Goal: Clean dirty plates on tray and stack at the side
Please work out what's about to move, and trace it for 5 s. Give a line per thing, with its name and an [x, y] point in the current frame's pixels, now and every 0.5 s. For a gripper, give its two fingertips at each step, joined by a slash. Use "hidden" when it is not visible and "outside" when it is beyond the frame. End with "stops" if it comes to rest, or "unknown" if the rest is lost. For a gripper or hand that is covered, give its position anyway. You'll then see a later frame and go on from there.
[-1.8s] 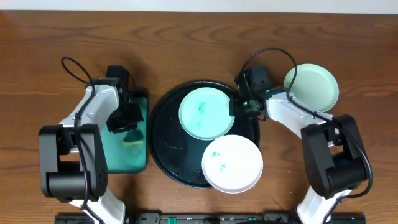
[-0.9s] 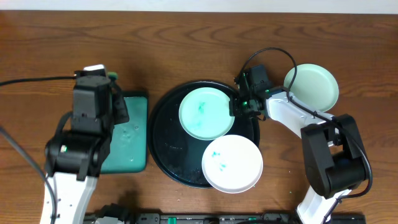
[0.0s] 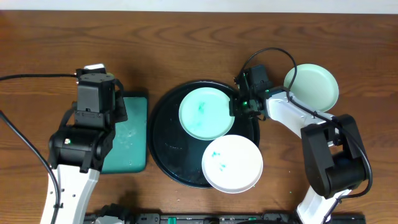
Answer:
mint green plate: [206, 113] [206, 113] [205, 114] [191, 121] [186, 125] [186, 125] [186, 125] [185, 125] [183, 127] [184, 128] [185, 130]
white plate: [232, 164] [232, 164] [234, 163] [246, 152] [250, 146] [250, 146] [250, 146] [250, 146] [249, 142] [250, 138] [252, 136]
green and yellow sponge: [107, 81] [126, 100] [152, 113] [168, 113] [173, 118] [184, 123] [196, 125] [182, 118] [167, 124] [182, 128] [198, 131]
robot's left gripper: [101, 98]/[103, 98] [116, 106]/[118, 106] [151, 114]/[152, 114] [172, 113]/[173, 112] [171, 122]/[172, 121] [188, 125]/[189, 125] [197, 127]/[198, 127] [175, 117]/[176, 117] [158, 128]/[159, 128] [184, 134]/[185, 134] [200, 132]/[201, 132]
robot's right gripper: [231, 108]/[231, 108] [231, 108]/[231, 108] [228, 108]/[228, 108] [213, 115]/[213, 115] [210, 117]/[210, 117] stops

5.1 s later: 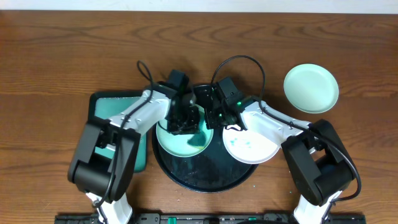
mint green plate: [185, 130] [185, 129] [185, 129] [185, 129] [184, 129] [187, 125] [197, 109] [212, 86] [219, 94] [215, 98] [218, 94]
green and yellow sponge: [197, 130] [166, 122] [145, 127] [129, 132] stops
robot's left gripper: [197, 132]/[198, 131] [165, 123]/[166, 123] [121, 119]/[122, 119] [120, 132]/[131, 127] [118, 127]/[135, 117] [123, 128]/[147, 118] [124, 128]/[149, 119] [126, 132]/[150, 122] stops
robot's right gripper: [208, 120]/[208, 120] [208, 120]/[208, 120] [208, 120]/[208, 120] [208, 120]/[208, 120] [208, 120]/[208, 120] [210, 122]/[210, 122] [223, 103]/[223, 103] [242, 85]/[242, 85] [245, 89]/[245, 89] [242, 89]/[242, 89] [234, 89]/[234, 89]

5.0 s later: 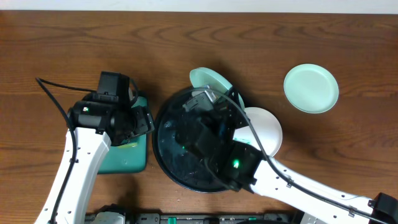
mint green plate: [218, 94] [221, 97] [222, 96] [206, 108] [196, 116] [238, 84] [230, 98] [222, 83] [272, 74] [308, 82] [311, 87]
robot's right gripper: [234, 89]/[234, 89] [232, 93]/[232, 93] [233, 93]/[233, 93] [234, 85]/[234, 85] [205, 108]/[205, 108] [242, 87]/[242, 87] [240, 104]/[240, 104] [233, 81]/[233, 81] [309, 86]/[309, 86] [336, 102]/[336, 102] [325, 103]/[332, 112]

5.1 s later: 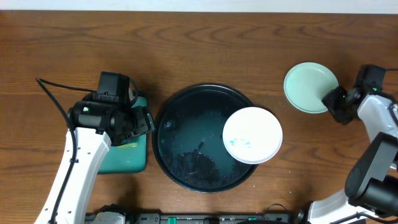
white plate: [252, 136] [252, 136] [252, 136] [252, 136] [252, 136] [249, 126] [223, 121] [205, 128] stops
green and yellow sponge: [127, 134] [127, 134] [127, 134] [127, 134] [127, 134] [127, 134] [127, 134] [127, 134] [127, 134] [127, 128] [127, 121]
robot's left gripper: [127, 133]/[151, 124] [127, 133]/[151, 124] [127, 133]/[151, 124] [127, 133]/[151, 124] [127, 133]/[151, 124] [127, 133]/[151, 124] [127, 133]/[151, 124] [119, 124]/[137, 117] [114, 125]/[130, 118] [126, 131]/[128, 130] [128, 122]/[129, 122]
robot's right gripper: [325, 101]/[332, 110] [307, 66]/[330, 77] [278, 99]/[295, 105] [271, 120]/[286, 126] [273, 127]/[279, 129] [276, 128]/[276, 128] [247, 122]/[247, 122] [230, 129]/[230, 129] stops

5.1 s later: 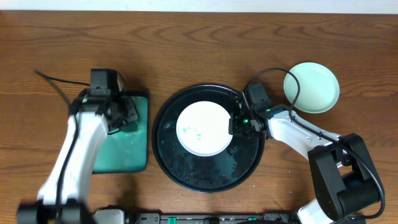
green and yellow sponge: [127, 119] [111, 89] [108, 87] [109, 87] [111, 88] [116, 91] [128, 124] [146, 125] [173, 123] [192, 129] [214, 136]
robot's left gripper: [126, 116]/[128, 115] [112, 102]/[113, 101] [109, 101]/[111, 101] [109, 101]/[111, 101] [110, 102]/[112, 101] [114, 104]/[116, 103] [126, 127]/[128, 126] [138, 122]/[140, 121] [181, 121]/[183, 120] [185, 129]/[187, 129] [217, 137]/[218, 137]

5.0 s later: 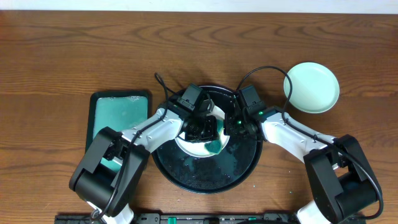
green and yellow sponge: [214, 136] [195, 129] [181, 126] [191, 121] [192, 117] [185, 125] [195, 138] [211, 137] [207, 129] [203, 121] [191, 119]
robot's left gripper: [217, 137]/[218, 137] [189, 132]/[190, 132] [173, 129]/[175, 129] [195, 120]/[196, 120] [187, 115]/[188, 116] [174, 132]/[175, 131] [195, 143]/[196, 143] [212, 138]/[213, 138] [217, 131]/[218, 130] [201, 119]/[203, 118] [183, 123]/[185, 122]

